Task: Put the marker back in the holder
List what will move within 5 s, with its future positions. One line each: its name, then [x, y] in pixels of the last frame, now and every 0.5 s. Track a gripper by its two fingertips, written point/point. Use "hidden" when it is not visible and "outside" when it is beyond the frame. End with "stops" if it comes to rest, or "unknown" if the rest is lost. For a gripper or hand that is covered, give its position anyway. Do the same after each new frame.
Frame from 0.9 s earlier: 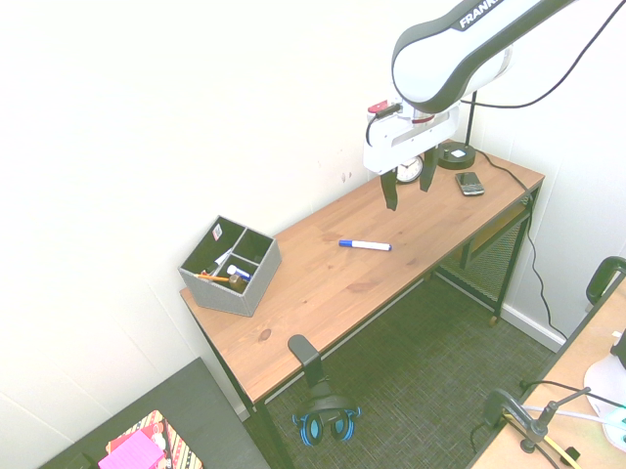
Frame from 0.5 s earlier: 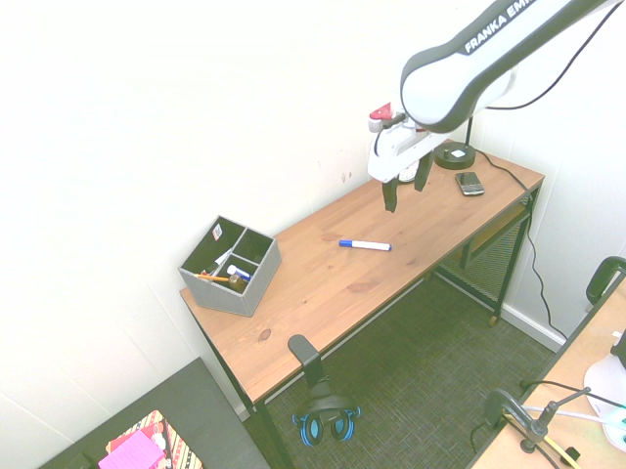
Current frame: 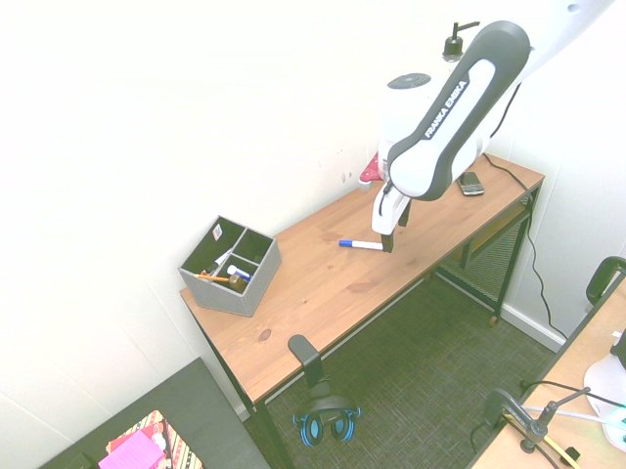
white marker with blue cap: [365, 245] [365, 245] [365, 245] [365, 245] [364, 246] [342, 245] [303, 237] [278, 234] [263, 229] [250, 229] [244, 233]
white gripper with black fingers: [387, 251]/[402, 226] [363, 253]/[374, 227] [360, 252]/[368, 232] [358, 250]/[364, 237] [357, 249]/[359, 242] [335, 247]/[339, 240] [293, 236]/[300, 229] [267, 230]/[274, 225] [254, 225]/[262, 220] [242, 225]/[250, 221] [236, 229]/[244, 224]

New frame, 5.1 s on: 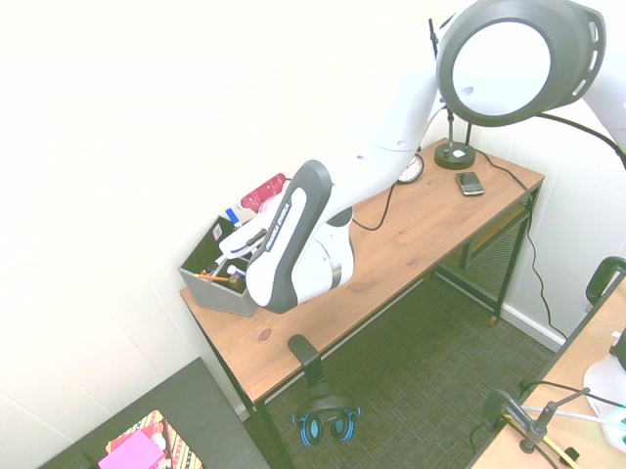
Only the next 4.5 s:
white marker with blue cap: [244, 234] [246, 231] [243, 227] [246, 232] [248, 238] [254, 247] stops
white gripper with black fingers: [236, 230]/[244, 225] [238, 227]/[246, 222] [235, 223]/[243, 218] [237, 229]/[247, 223] [240, 231]/[262, 219] [278, 231]/[313, 213] [366, 242]/[395, 227] [359, 199]/[390, 181] [352, 161]/[386, 143] [369, 170]/[403, 152]

